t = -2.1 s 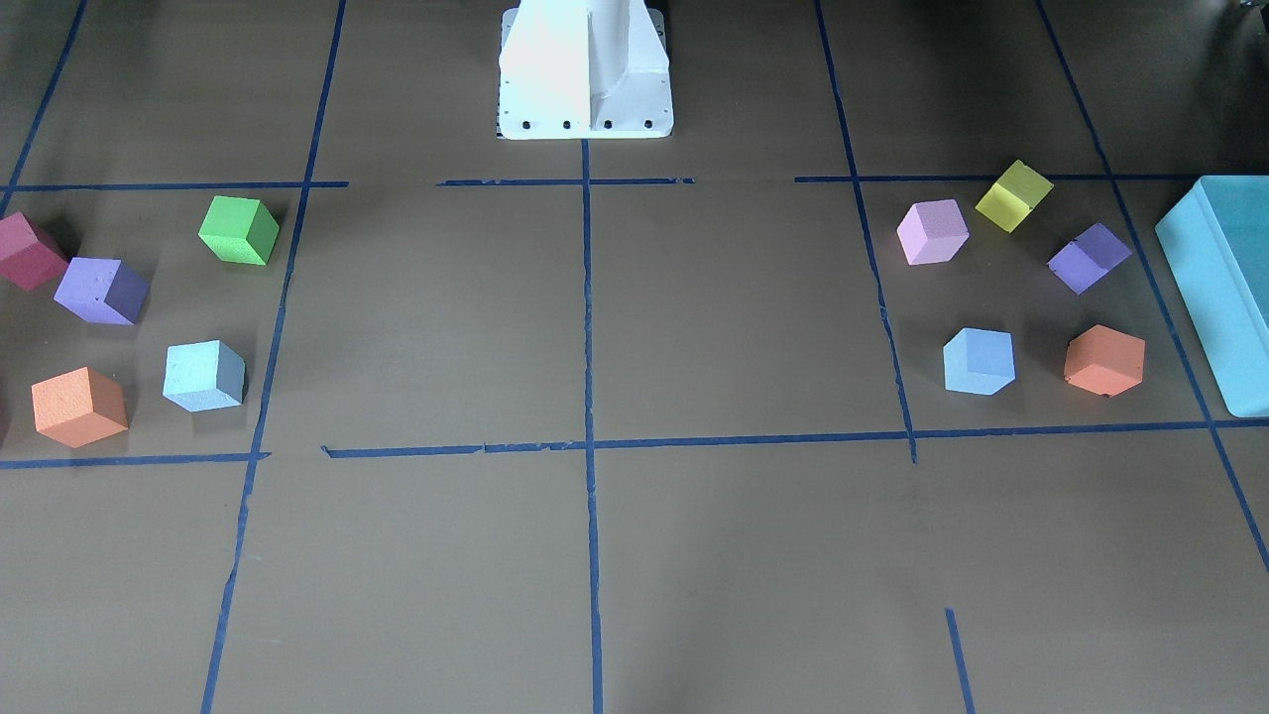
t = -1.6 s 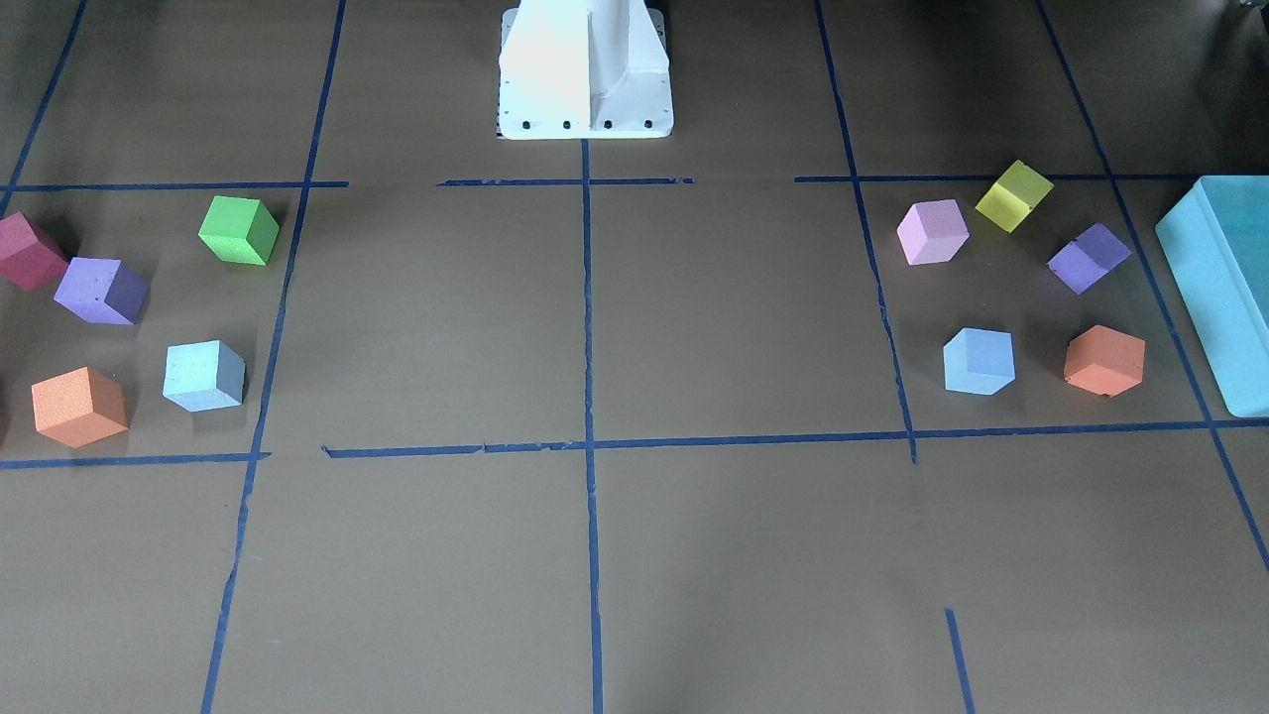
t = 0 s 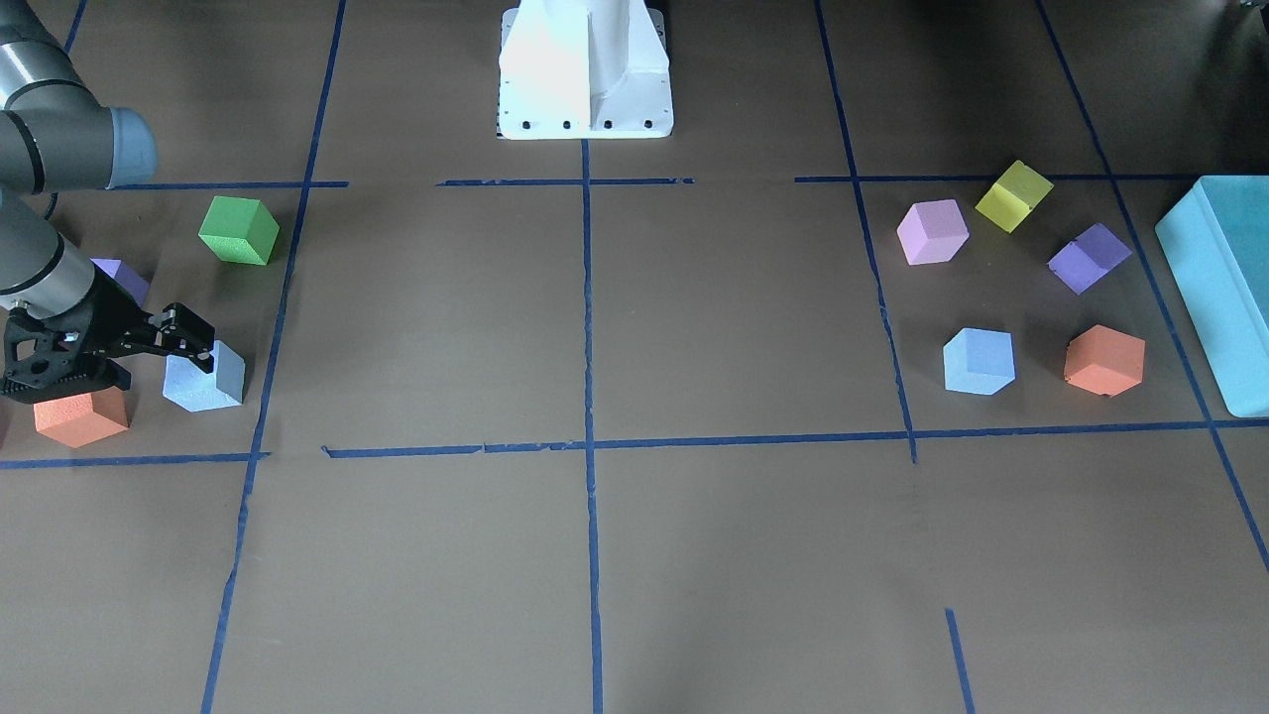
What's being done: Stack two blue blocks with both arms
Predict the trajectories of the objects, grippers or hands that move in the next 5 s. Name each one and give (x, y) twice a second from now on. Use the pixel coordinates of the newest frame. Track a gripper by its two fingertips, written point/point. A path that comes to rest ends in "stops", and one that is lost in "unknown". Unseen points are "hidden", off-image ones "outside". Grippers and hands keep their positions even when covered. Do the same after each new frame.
light blue block: (204, 375) (204, 375) (204, 375) (249, 378) (311, 383) (438, 378) (581, 369) (586, 367) stops
robot's right gripper: (210, 366)/(134, 382) (223, 365)/(148, 380) (234, 365)/(161, 379) (238, 371)/(182, 382) (305, 381)/(261, 388) (488, 381)/(445, 380) (602, 370)/(560, 366) (621, 363)/(566, 358) (629, 356)/(557, 352) (539, 332)/(454, 331) (269, 341)/(173, 359)

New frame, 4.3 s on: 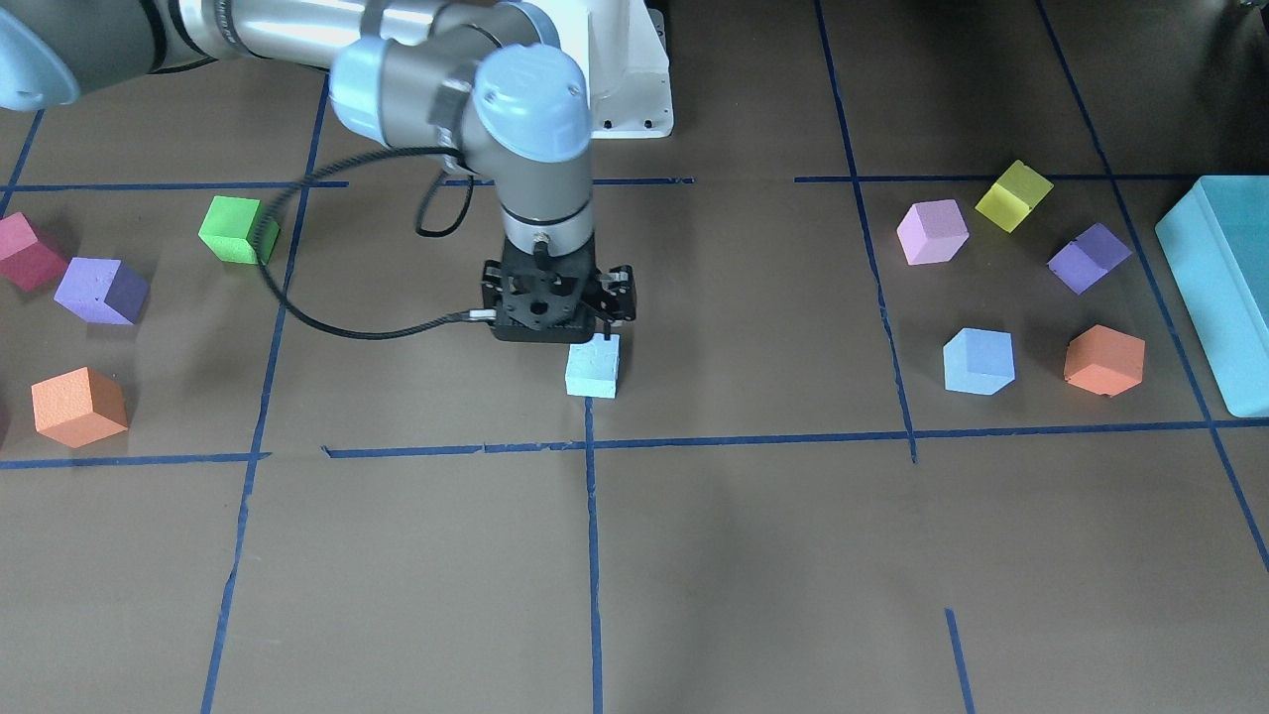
robot's left gripper: outside outside outside outside outside (1199, 324)/(1127, 293) (1049, 349)/(980, 328) (1010, 344)/(943, 329) (1022, 357)/(954, 344) (1010, 368)/(943, 357) (994, 372)/(936, 361)
robot's right gripper: (607, 338)/(529, 335) (406, 343)/(315, 351) (134, 328)/(35, 353) outside outside stops

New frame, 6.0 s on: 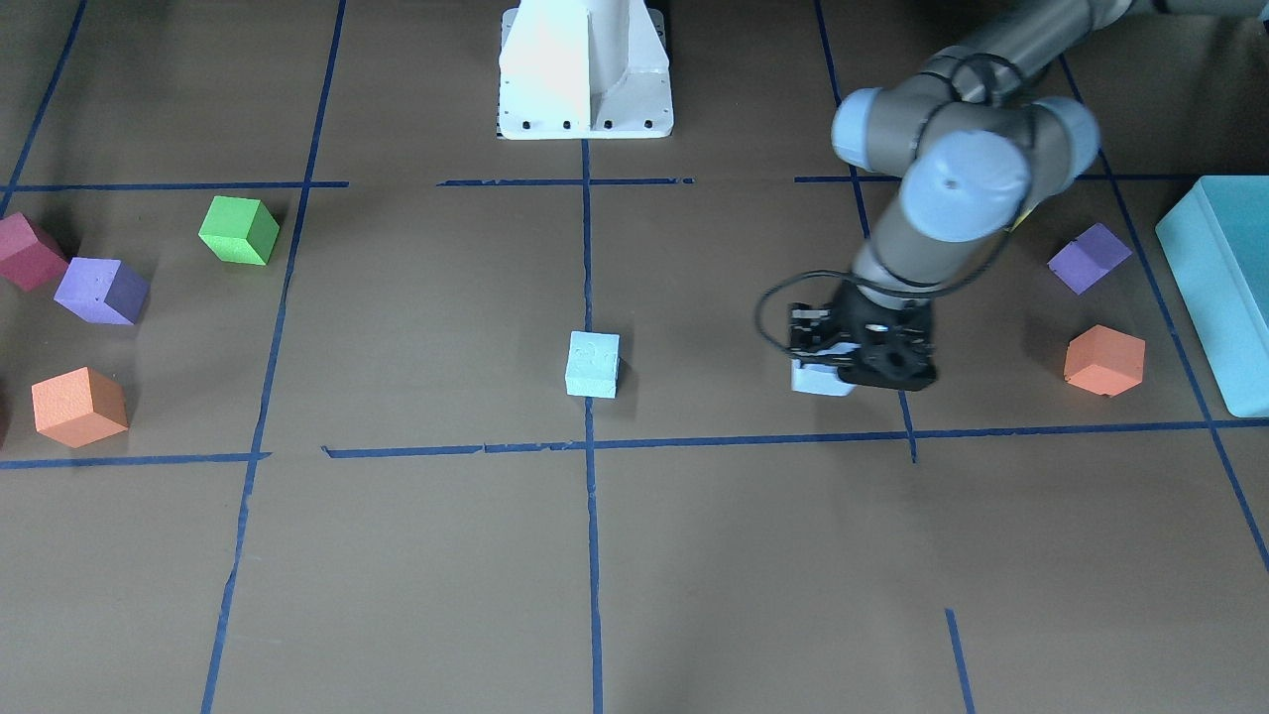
light blue block: (823, 363) hidden hidden hidden hidden hidden hidden hidden (597, 349) stops
robot's left gripper: (841, 370)/(799, 365) (666, 367)/(623, 364) (580, 351)/(538, 349) (590, 353)/(547, 351) (605, 359)/(562, 357) (615, 361)/(572, 358) (615, 360)/(571, 357) (628, 357)/(554, 351) (651, 343)/(571, 337) (872, 348)/(792, 330) (1195, 317)/(1109, 289)

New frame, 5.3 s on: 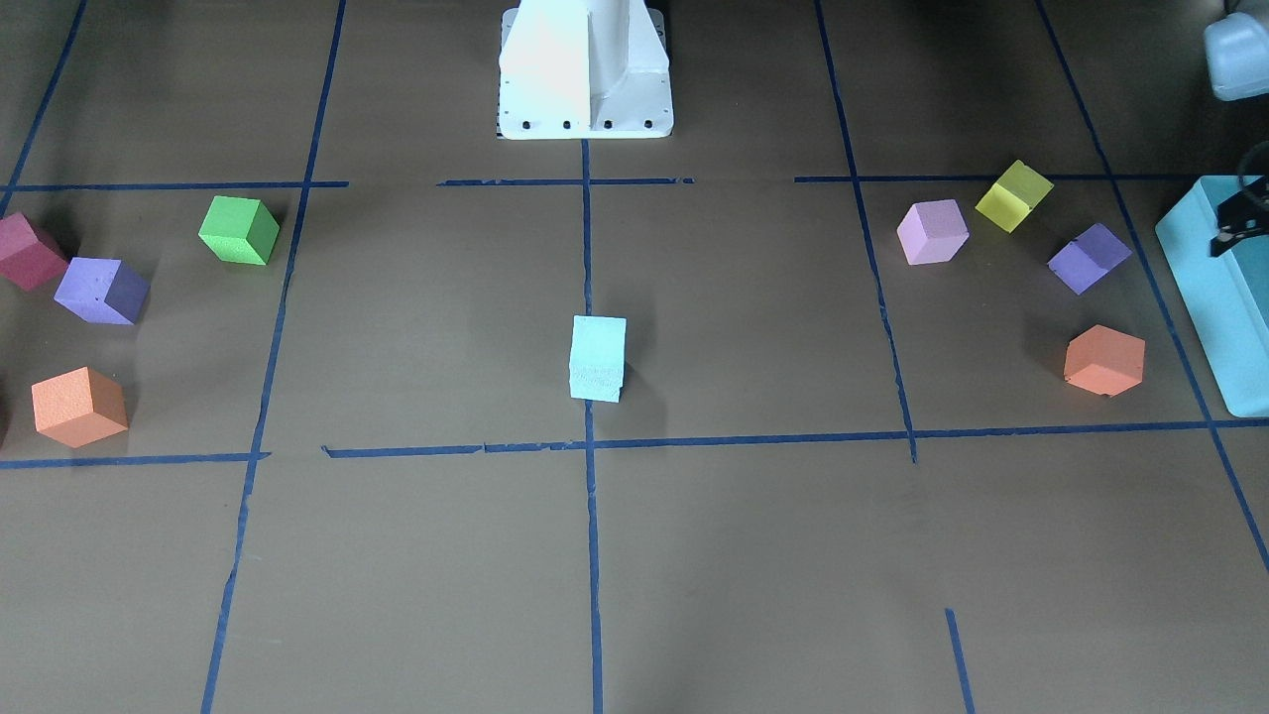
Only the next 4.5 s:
robot's left gripper: outside/(1214, 254) outside outside stops

